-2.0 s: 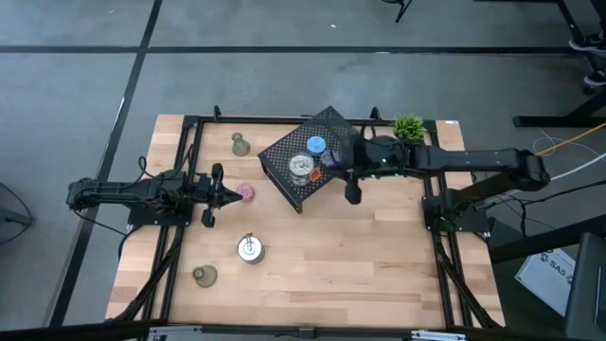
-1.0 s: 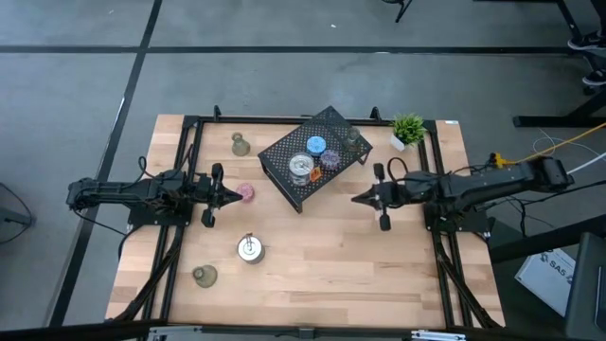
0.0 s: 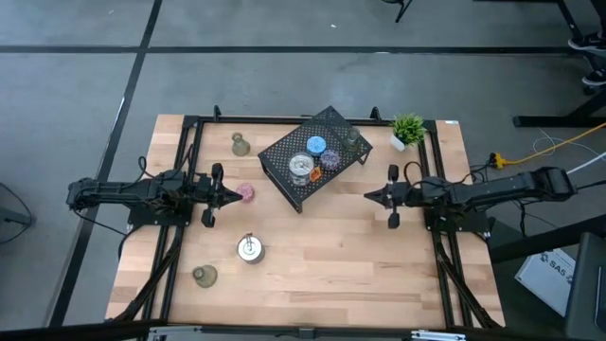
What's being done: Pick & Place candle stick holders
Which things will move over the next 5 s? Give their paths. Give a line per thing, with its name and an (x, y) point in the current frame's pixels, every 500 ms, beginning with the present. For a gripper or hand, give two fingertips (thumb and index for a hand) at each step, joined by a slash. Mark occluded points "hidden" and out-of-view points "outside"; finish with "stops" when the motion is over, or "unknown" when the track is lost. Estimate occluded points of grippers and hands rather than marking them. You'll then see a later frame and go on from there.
robot's right gripper: (364, 195)/(364, 195) (367, 194)/(367, 194) (371, 195)/(371, 195) (373, 196)/(373, 196) (374, 195)/(374, 195) (376, 193)/(376, 193) (378, 192)/(378, 192) stops

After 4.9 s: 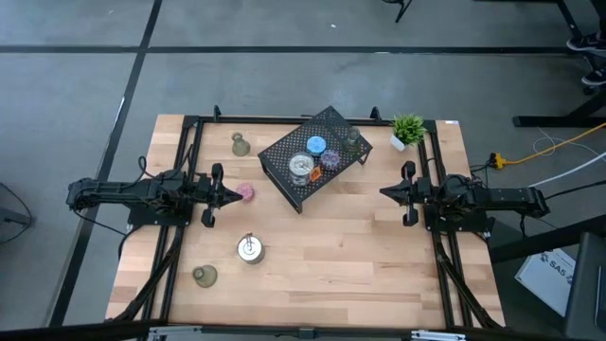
robot's left gripper: (243, 198)/(243, 198) (243, 198)/(243, 198) (243, 197)/(243, 198) (239, 192)/(239, 192) (230, 182)/(229, 183) (232, 170)/(232, 170) (244, 166)/(244, 166) (244, 161)/(244, 161) (243, 137)/(243, 137) (241, 121)/(241, 121) (242, 111)/(244, 113)

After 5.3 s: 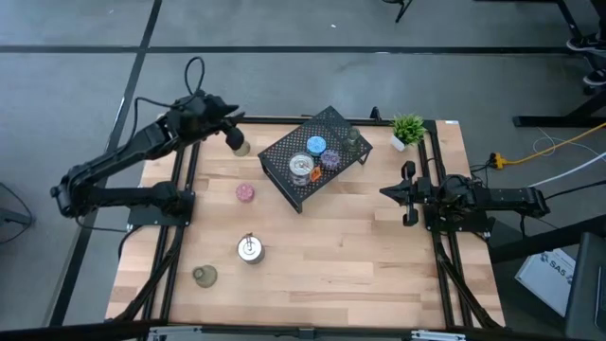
robot's left gripper: (239, 106)/(244, 112) (234, 112)/(246, 122) (234, 123)/(249, 133) (234, 132)/(248, 142) (230, 133)/(247, 146) (227, 133)/(244, 145) (230, 133)/(244, 143) (233, 135)/(243, 143) (233, 135)/(242, 142) stops

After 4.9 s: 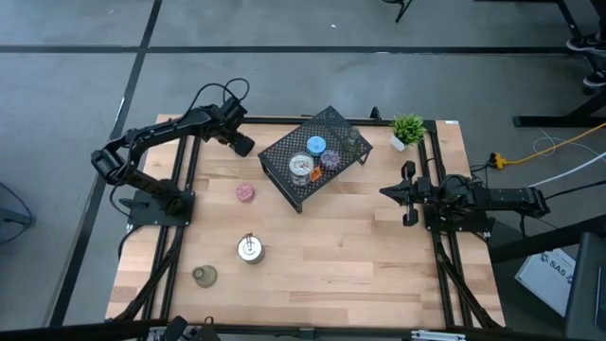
robot's left gripper: (233, 137)/(239, 141) (233, 138)/(237, 141) (230, 134)/(237, 139) (232, 123)/(245, 133) (232, 125)/(248, 136) (233, 128)/(248, 140) (235, 128)/(249, 138) stops

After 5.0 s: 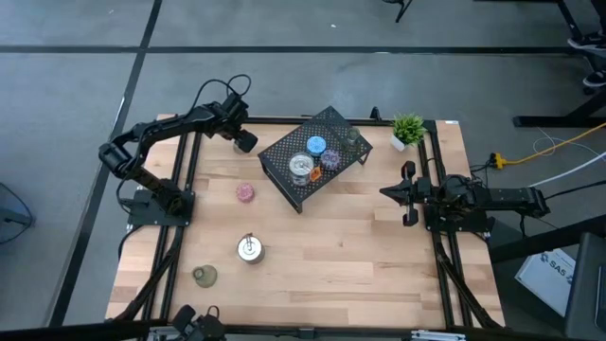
green glass candlestick holder: (241, 142) hidden hidden hidden hidden hidden hidden (310, 111) (314, 117) (319, 122) (319, 121)
human hand: outside outside outside (193, 337)/(187, 322) (204, 333)/(199, 316) (224, 334)/(219, 320) (246, 337)/(241, 327) (265, 339)/(260, 333) (272, 339)/(268, 333) (279, 339)/(276, 333) (278, 339)/(275, 331)
robot's left gripper: (237, 132)/(245, 138) (236, 125)/(243, 131) (239, 103)/(247, 110) (244, 90)/(252, 97) (257, 82)/(265, 90) (272, 83)/(279, 91) (291, 87)/(296, 96) (309, 100)/(313, 109) (317, 108)/(321, 118) (318, 110)/(321, 120) (316, 105)/(320, 114)

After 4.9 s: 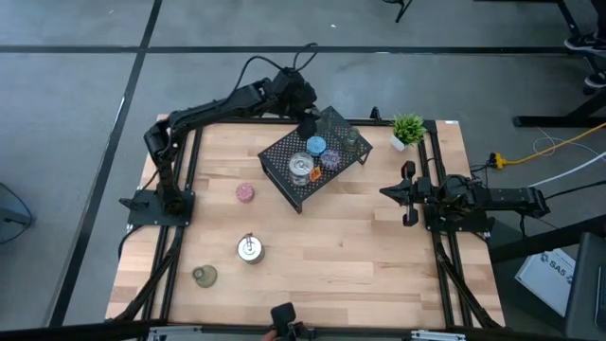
human hand: (278, 339)/(276, 332) (276, 339)/(272, 331) (277, 339)/(274, 332) (277, 339)/(273, 330) (278, 339)/(273, 328) (276, 339)/(271, 327) (265, 338)/(258, 330) (255, 338)/(250, 329) (247, 339)/(243, 332) (248, 339)/(247, 332) (250, 339)/(255, 330)
robot's left gripper: (316, 108)/(320, 117) (313, 108)/(317, 117) (313, 108)/(317, 118) (313, 109)/(317, 119) (313, 110)/(317, 121) (316, 102)/(321, 116) (305, 97)/(309, 106) (297, 97)/(299, 100) (288, 107)/(288, 107) (288, 123)/(288, 123) (297, 120)/(297, 120)

